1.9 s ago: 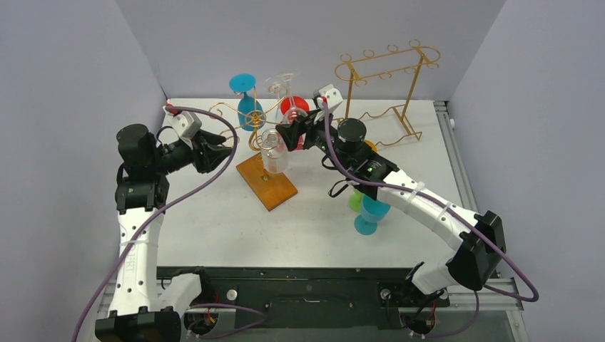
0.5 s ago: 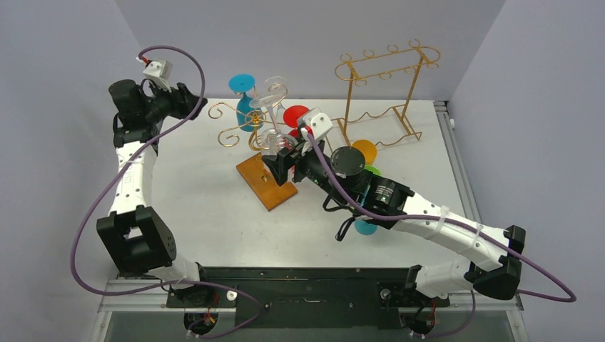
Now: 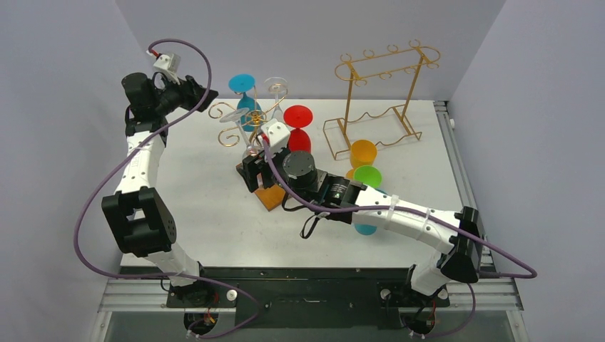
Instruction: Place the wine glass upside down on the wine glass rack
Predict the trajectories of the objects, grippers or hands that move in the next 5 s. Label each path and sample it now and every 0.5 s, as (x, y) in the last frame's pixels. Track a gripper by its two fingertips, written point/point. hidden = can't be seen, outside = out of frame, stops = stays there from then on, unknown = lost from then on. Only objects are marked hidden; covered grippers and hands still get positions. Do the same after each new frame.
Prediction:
gold rack with wooden base: (257, 151) (260, 150) (261, 149) (258, 151) (257, 151) (256, 152) (254, 154) (252, 155) (252, 157) (254, 163) (256, 171)
clear wine glass: (246, 137) (252, 133) (256, 123) (250, 126) (246, 135) (245, 136) (243, 140) (233, 151) (230, 158) (243, 163) (252, 170)
blue wine glass: (248, 104) (252, 101) (255, 100) (248, 104) (244, 106) (240, 108) (233, 112) (227, 118) (222, 125) (218, 138) (215, 152)
red wine glass: (299, 131) (304, 128) (307, 124) (301, 126) (297, 128) (295, 128) (291, 128) (288, 128) (286, 126) (280, 126) (273, 131)
clear slim flute glass: (279, 104) (284, 102) (287, 101) (280, 103) (277, 104) (274, 104) (268, 105) (262, 108) (256, 111) (246, 119) (236, 130)
clear ribbed goblet: (273, 151) hidden hidden hidden hidden hidden hidden (277, 152) (284, 150) (290, 147) (292, 149)
robot's left gripper: (203, 86)/(217, 91) (212, 91)/(223, 97) (183, 81)/(196, 88) (205, 94)/(216, 102) (212, 99)/(222, 104) (215, 104)/(220, 106) (209, 114)/(213, 116) (205, 120)/(210, 122) (204, 127)/(208, 129) (214, 141)/(219, 144) (218, 157)/(227, 164)
robot's right gripper: (240, 166)/(260, 151) (246, 155)/(268, 142) (246, 149)/(268, 136) (240, 153)/(262, 140) (233, 166)/(254, 152) (236, 162)/(257, 148) (237, 162)/(258, 148) (224, 179)/(244, 163) (213, 181)/(233, 166) (237, 180)/(257, 166) (241, 197)/(260, 181)

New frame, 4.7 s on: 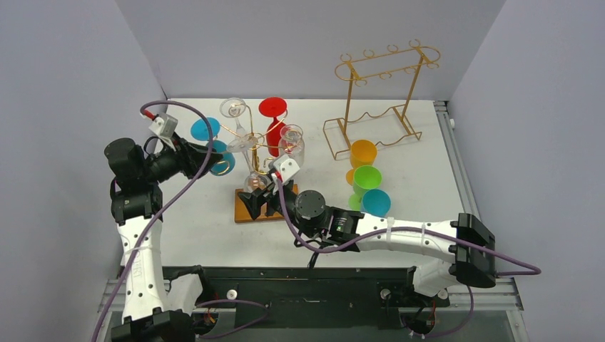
gold rack with wooden base: (256, 168) (256, 174) (255, 178) stops
clear wine glass: (251, 166) (253, 173) (251, 178) (248, 180) (238, 190) (234, 193) (232, 198) (234, 199) (234, 199) (228, 198) (230, 196)
blue wine glass: (216, 147) (215, 157) stops
red wine glass: (276, 128) (271, 134) (270, 138) (271, 140) (273, 143) stops
clear slim flute glass: (239, 125) (234, 135) (233, 139) (233, 140) stops
clear ribbed goblet: (292, 146) (293, 150) (292, 156) (292, 160) (290, 166) stops
robot's left gripper: (216, 150)/(222, 154) (215, 159)/(230, 171) (209, 163)/(229, 178) (199, 162)/(224, 177) (193, 166)/(221, 184) (188, 159)/(218, 177) (185, 147)/(216, 164) (203, 133)/(228, 154) (210, 134)/(231, 157) (221, 137)/(239, 162) (229, 137)/(245, 161)
robot's right gripper: (240, 190)/(260, 175) (243, 200)/(262, 185) (238, 201)/(256, 185) (234, 205)/(251, 189) (226, 211)/(242, 193) (224, 215)/(238, 197) (221, 218)/(236, 197) (226, 217)/(243, 198) (227, 216)/(245, 198) (218, 216)/(237, 198) (220, 211)/(239, 194)

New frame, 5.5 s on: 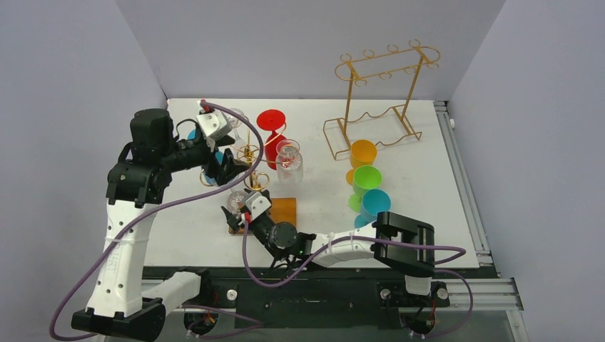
clear wine glass: (233, 188) (232, 191) (233, 194) (229, 194) (225, 193) (224, 192) (221, 193) (219, 197) (219, 203) stops
robot's left gripper: (235, 141)/(249, 164) (228, 142)/(246, 168) (236, 140)/(250, 158) (241, 148)/(250, 160) (244, 150)/(251, 161) (246, 151)/(253, 161) (246, 151)/(253, 161) (247, 151)/(254, 160) (246, 148)/(253, 157) stops
robot's right gripper: (224, 204)/(243, 188) (222, 208)/(241, 192) (222, 210)/(244, 196) (217, 205)/(239, 192) (216, 200)/(238, 188) (216, 199)/(238, 187) (215, 201)/(236, 188) (210, 211)/(229, 194) (214, 216)/(233, 199) (213, 220)/(232, 201) (214, 224)/(232, 204)

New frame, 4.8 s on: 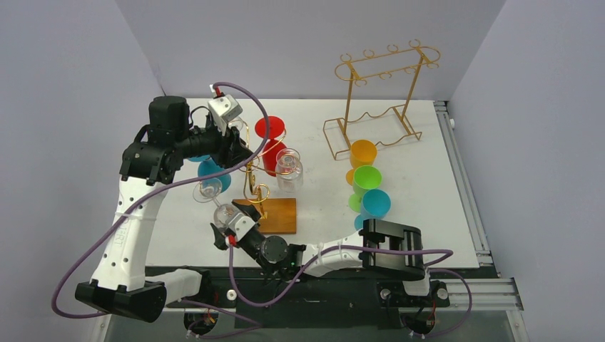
robot's left gripper: (246, 144)/(253, 153) (248, 145)/(254, 153) (245, 137)/(255, 149) (232, 124)/(252, 145) (220, 120)/(245, 139) (202, 116)/(232, 133) (196, 108)/(222, 122) (237, 147)/(249, 164) (240, 159)/(249, 171) (245, 159)/(252, 168) (247, 158)/(252, 165)
robot's right gripper: (211, 222)/(230, 203) (219, 234)/(235, 213) (239, 239)/(252, 218) (249, 212)/(260, 194) (241, 168)/(251, 157) (239, 170)/(250, 157) (262, 172)/(273, 159) (294, 229)/(295, 227) (279, 236)/(280, 234) (278, 241)/(279, 239) (266, 235)/(268, 233)

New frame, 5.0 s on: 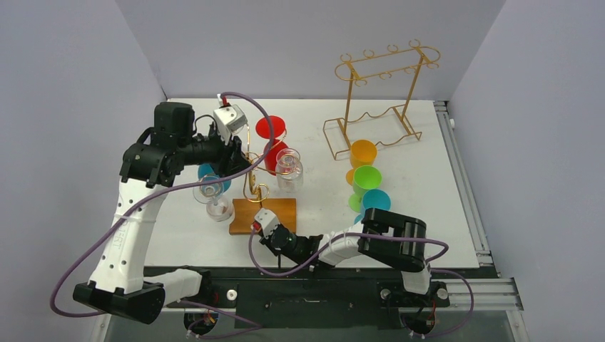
gold rack with wooden base: (253, 181) (258, 173) (264, 159) (268, 151) stops
clear wine glass: (215, 198) (215, 181) (231, 174) (242, 170) stops
blue wine glass: (210, 164) (219, 150) (221, 145) (222, 141) stops
red wine glass: (274, 145) (285, 140) (281, 122) (278, 111) stops
clear slim flute glass: hidden (250, 132) hidden hidden hidden (246, 112) stops
clear ribbed goblet: (289, 170) (291, 168) (298, 143) (302, 127) stops
teal wine glass: (372, 211) (372, 211) (372, 211) (372, 211) (372, 211) (372, 211) (372, 211) (370, 211) (354, 187) (332, 155) (315, 137)
robot's left gripper: (247, 158)/(252, 165) (253, 147)/(257, 153) (261, 130)/(264, 134) (263, 120)/(266, 124) (257, 116)/(270, 130) (242, 107)/(265, 129) (239, 113)/(261, 135) (237, 118)/(260, 140) (236, 124)/(258, 147) (242, 130)/(263, 152) (250, 136)/(268, 156)
robot's right gripper: (265, 234)/(266, 233) (261, 225)/(262, 224) (273, 210)/(274, 209) (277, 200)/(278, 199) (286, 204)/(293, 199) (323, 176)/(339, 171) (360, 197)/(373, 195) (360, 205)/(364, 204) (344, 184)/(346, 183) (340, 147)/(342, 146) (326, 137)/(327, 136)

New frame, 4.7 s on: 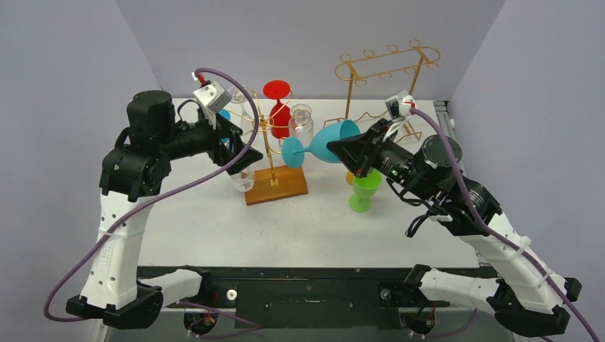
teal wine glass: (322, 145) (309, 130) (296, 133) (280, 143) (266, 154) (259, 161) (252, 165) (251, 163) (275, 151) (307, 147) (300, 150)
robot's left gripper: (243, 131)/(263, 154) (256, 135)/(272, 152) (265, 137)/(268, 140) (253, 120)/(254, 121) (240, 127)/(241, 129) (243, 123)/(244, 125) (241, 121)/(242, 123) (234, 121)/(235, 123) (221, 98)/(247, 138) (199, 81)/(235, 122) (207, 93)/(239, 128)
robot's right gripper: (329, 143)/(330, 142) (319, 131)/(321, 130) (301, 137)/(302, 135) (302, 161)/(323, 142) (301, 167)/(319, 146) (265, 192)/(277, 171) (257, 195)/(265, 173) (246, 198)/(246, 183) (276, 175)/(284, 158) (311, 179)/(328, 165) (301, 175)/(318, 161)

